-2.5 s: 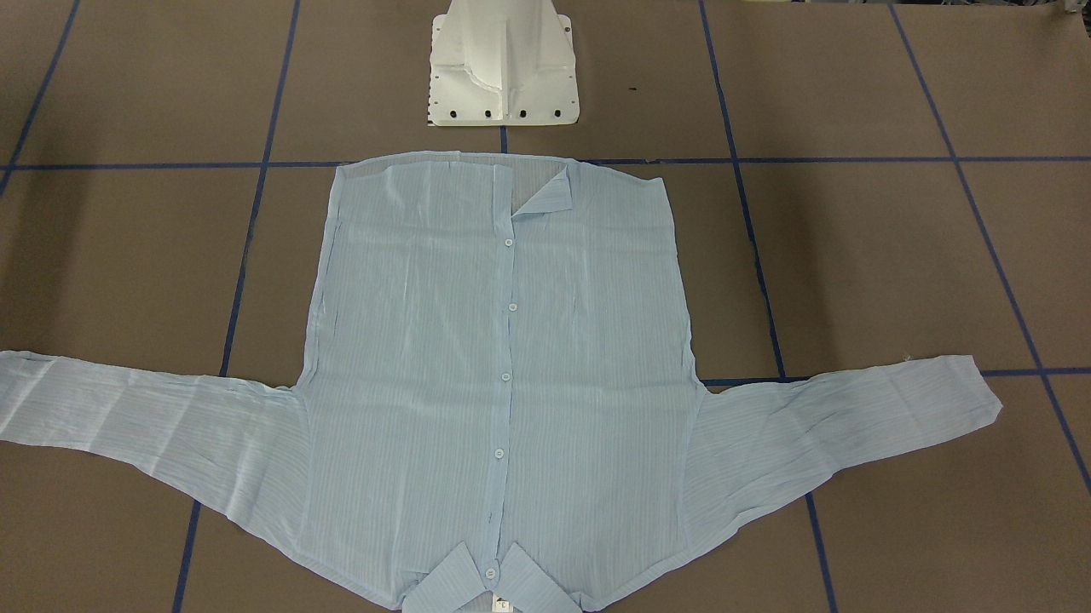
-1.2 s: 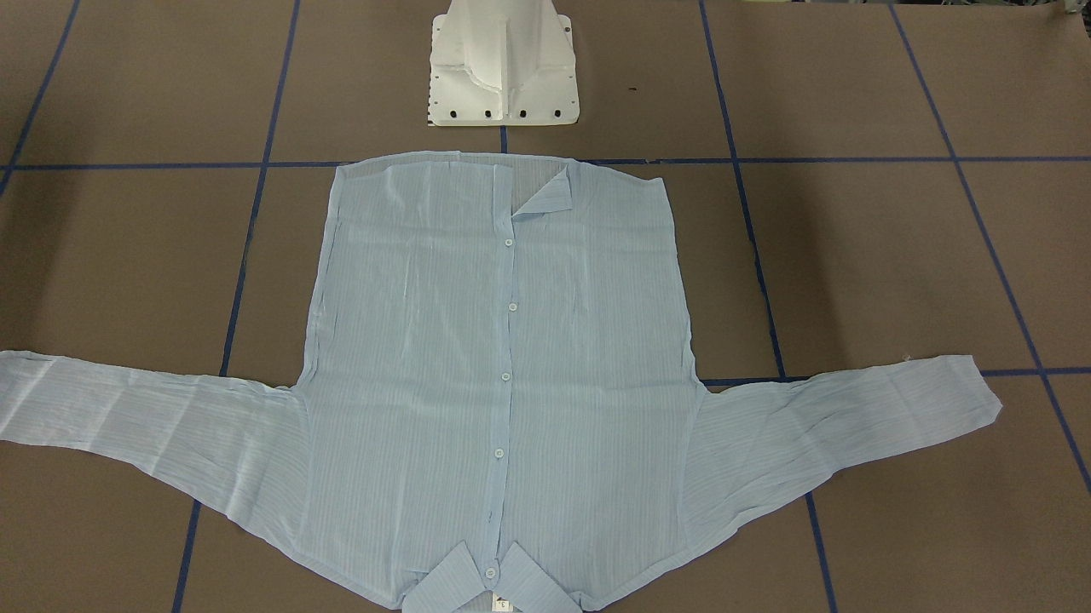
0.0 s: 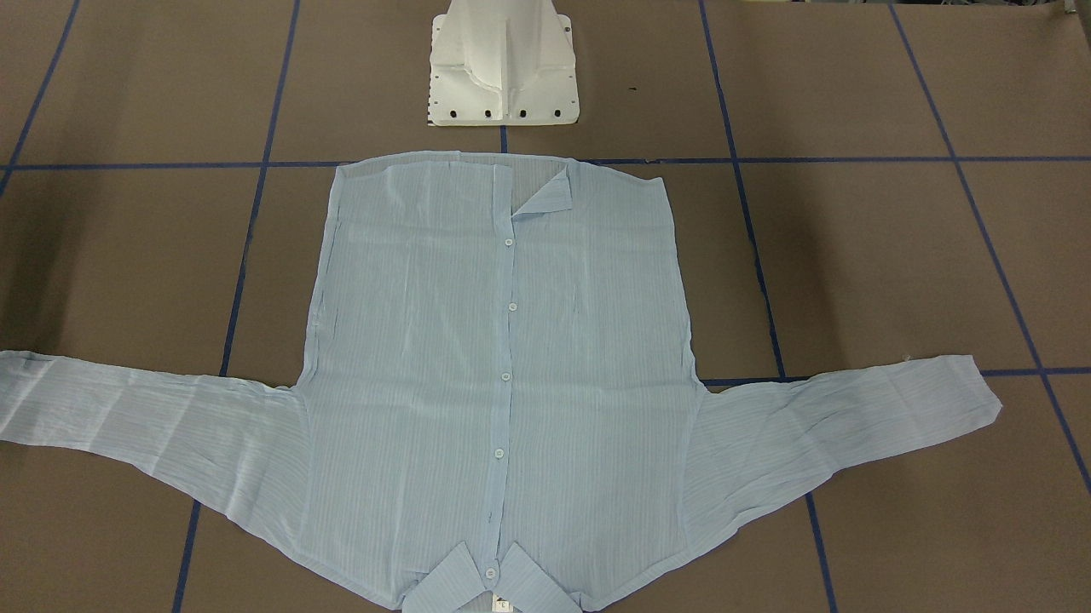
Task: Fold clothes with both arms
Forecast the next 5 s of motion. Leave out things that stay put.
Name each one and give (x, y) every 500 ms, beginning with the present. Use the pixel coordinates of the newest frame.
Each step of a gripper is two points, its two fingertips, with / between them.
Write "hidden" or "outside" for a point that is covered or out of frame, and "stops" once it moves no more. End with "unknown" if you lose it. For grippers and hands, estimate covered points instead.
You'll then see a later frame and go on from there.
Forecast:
light blue button-up shirt: (496, 392) (496, 392) (496, 392) (496, 392) (496, 392) (496, 392) (496, 392) (498, 392) (507, 393) (518, 395) (529, 396)
robot's right gripper: outside (14, 367)/outside (12, 366)/outside (9, 367)/outside (6, 368)/outside (5, 369)/outside outside (12, 366)/(11, 366) (158, 374)/(158, 374) (367, 395)/(367, 395) (503, 400)/(503, 401)

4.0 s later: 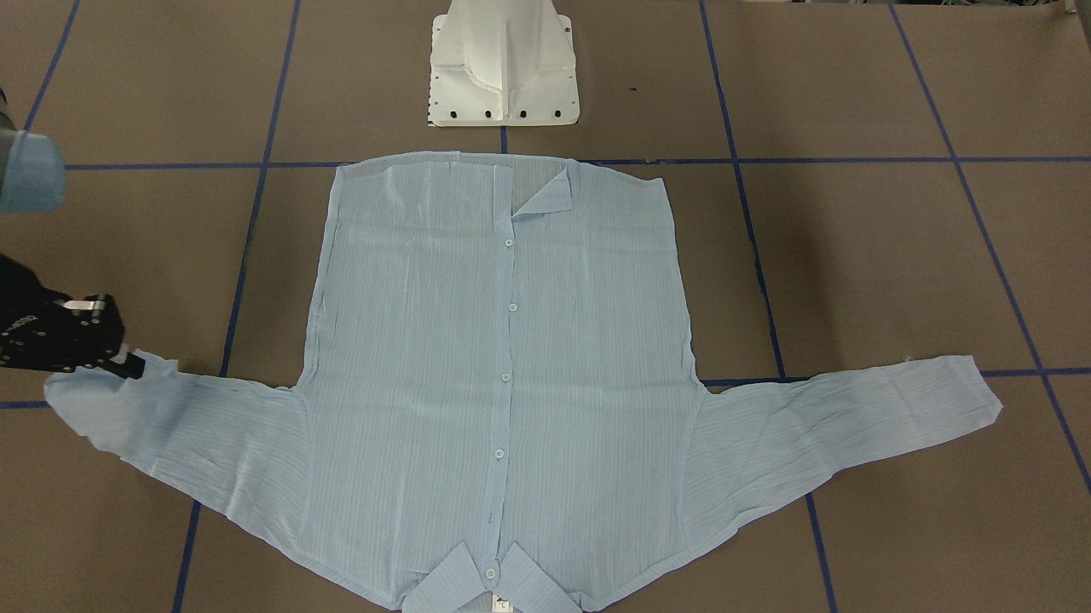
light blue button-up shirt: (506, 393) (518, 395) (529, 396) stops
robot's left gripper: outside outside outside outside outside outside outside/(1031, 337) (994, 348)/(945, 356) (967, 353)/(927, 364) (971, 351)/(931, 363) (968, 354)/(936, 364)
robot's right gripper: (143, 373)/(143, 373) (356, 394)/(355, 394) (498, 400)/(497, 401) (552, 414)/(552, 415) (635, 417)/(618, 425) (673, 397)/(612, 423) (646, 387)/(574, 406) (531, 380)/(451, 386) (472, 368)/(390, 376) stops

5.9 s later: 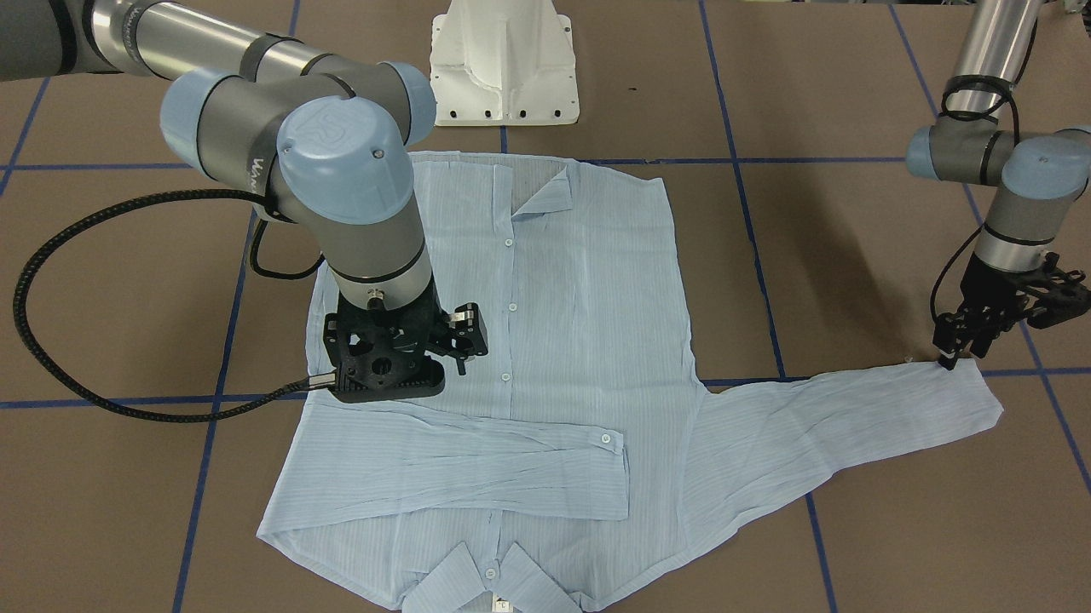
light blue button-up shirt: (537, 397) (537, 397) (537, 397) (538, 397) (539, 397) (539, 397) (539, 397) (538, 398) (520, 394) (502, 391) (496, 390)
robot's left gripper: (976, 358)/(945, 369) (981, 361)/(952, 372) (981, 363)/(954, 373) (978, 365)/(957, 373) (970, 370)/(965, 372) (984, 384)/(983, 384) (989, 411)/(988, 412) (920, 419)/(920, 420) (711, 419)/(710, 419) (592, 440)/(591, 441) (547, 424)/(546, 425)
robot's right gripper: (460, 368)/(380, 376) (456, 369)/(377, 376) (451, 371)/(372, 377) (450, 371)/(371, 377) (447, 371)/(368, 378) (429, 361)/(352, 369) (380, 357)/(300, 363) (245, 360)/(155, 369) (116, 361)/(19, 372) (74, 360)/outside (74, 360)/outside

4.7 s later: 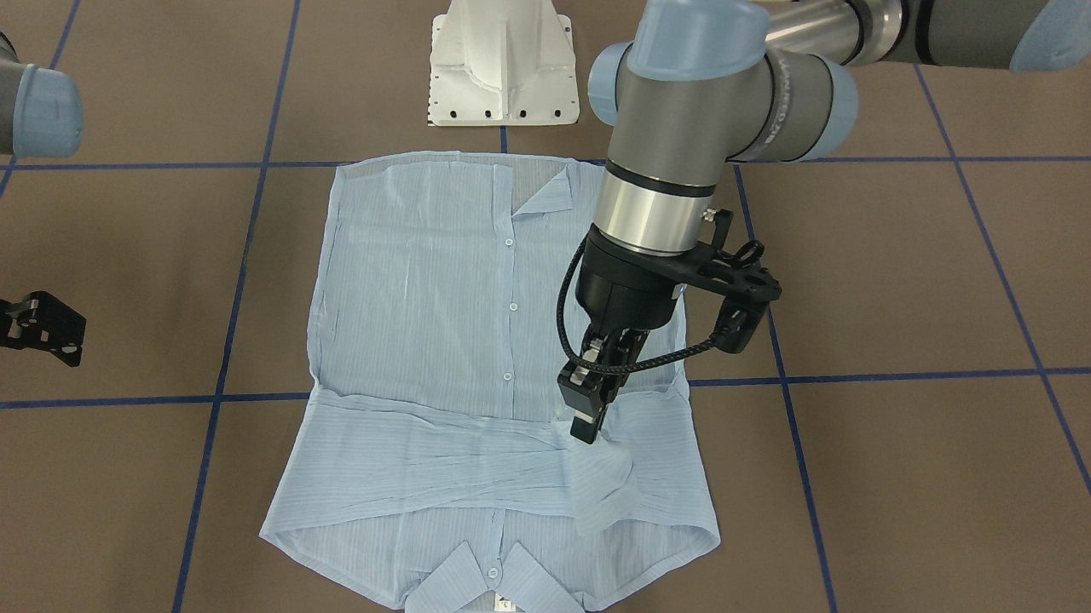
robot's left gripper: (583, 437)/(582, 438) (527, 420)/(526, 421) (473, 399)/(472, 399) (427, 369)/(424, 370) (415, 334)/(364, 339) (426, 341)/(364, 345) (462, 334)/(401, 336) (553, 281)/(493, 275) (607, 246)/(545, 233) (613, 244)/(550, 231) (617, 248)/(555, 236)
robot's right gripper: (74, 360)/outside (76, 359)/outside (66, 356)/outside (62, 355)/outside (65, 356)/outside (67, 354)/outside (97, 327)/(3, 339) (223, 268)/(145, 275) (316, 221)/(254, 226) (358, 194)/(301, 197) (367, 190)/(312, 192)

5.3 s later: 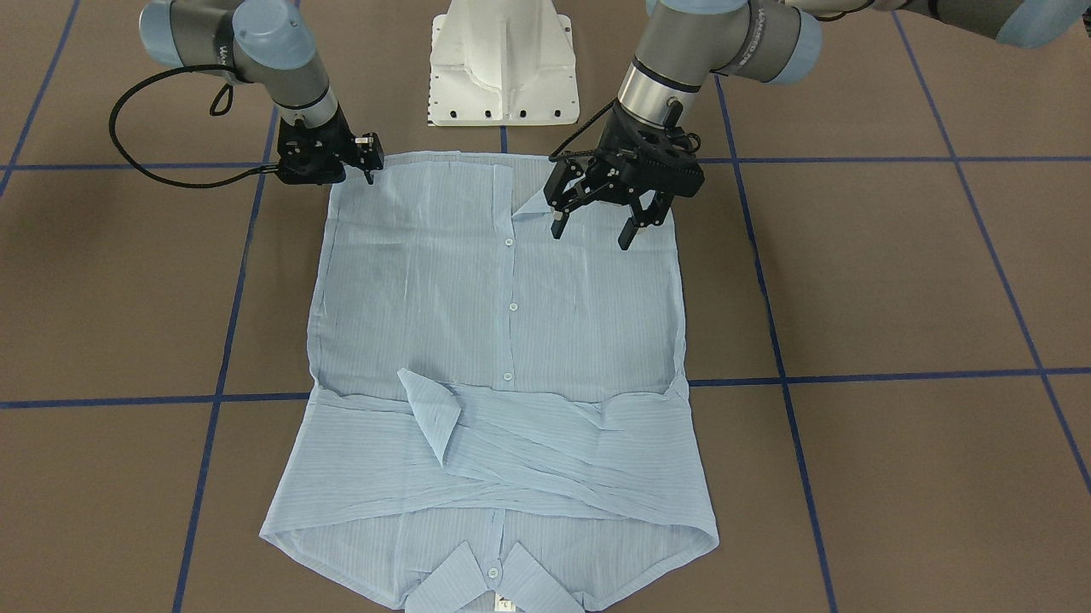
robot's left gripper: (618, 249)/(556, 238) (620, 257)/(559, 247) (620, 259)/(559, 249) (622, 261)/(561, 252) (638, 267)/(579, 261) (689, 251)/(635, 250) (704, 219)/(653, 220) (684, 207)/(643, 208) (667, 210)/(644, 211) (664, 205)/(641, 207) (664, 201)/(640, 203)
robot's right gripper: (371, 182)/(322, 183) (369, 179)/(327, 180) (357, 180)/(319, 181) (346, 181)/(333, 181) (349, 172)/(349, 172) stops

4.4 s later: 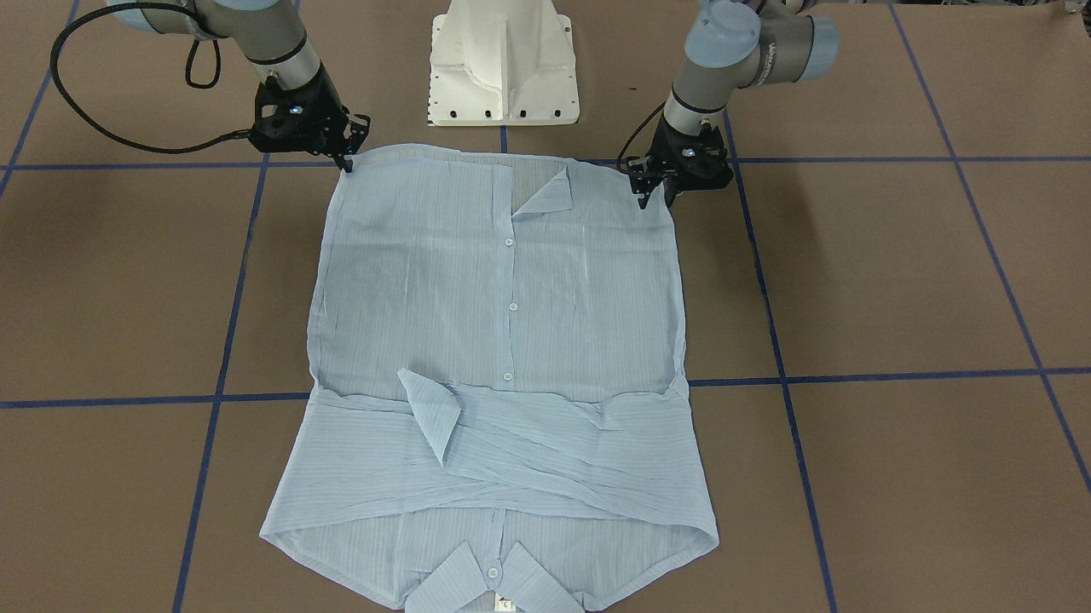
robot's left gripper: (664, 207)/(640, 208) (665, 202)/(641, 204) (661, 198)/(638, 199) (659, 194)/(635, 196) (658, 186)/(640, 188) (654, 187)/(644, 187) (655, 188)/(644, 189) (650, 188)/(647, 188) (649, 185)/(648, 185) (656, 191)/(656, 191) (673, 201)/(673, 201)
robot's right gripper: (348, 171)/(348, 171) (348, 171)/(348, 171) (347, 172)/(347, 172) (346, 172)/(346, 172) (346, 172)/(346, 172) (346, 173)/(346, 173) (346, 173)/(346, 173) (346, 173)/(346, 173) (342, 178)/(342, 178) (321, 190)/(321, 190) (300, 201)/(300, 201)

